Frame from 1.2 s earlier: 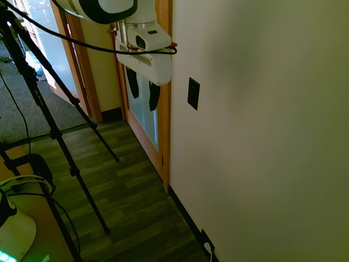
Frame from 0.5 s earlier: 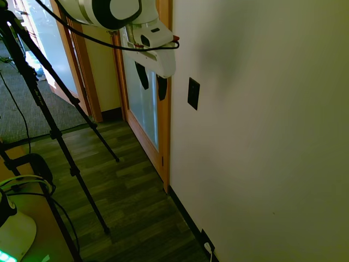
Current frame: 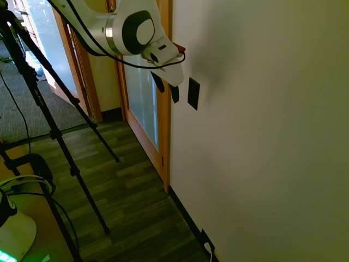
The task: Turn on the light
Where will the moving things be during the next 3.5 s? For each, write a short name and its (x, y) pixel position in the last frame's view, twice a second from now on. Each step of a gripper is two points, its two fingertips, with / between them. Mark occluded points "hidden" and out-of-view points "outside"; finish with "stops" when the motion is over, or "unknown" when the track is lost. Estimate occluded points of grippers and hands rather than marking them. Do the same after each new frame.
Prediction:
robot gripper: (162, 92)/(176, 103) (182, 94)/(194, 104) (184, 96)/(195, 105) (185, 97)/(195, 105) (189, 99)/(193, 103) (191, 97)/(193, 99) (191, 91)/(192, 92) (190, 81)/(192, 82)

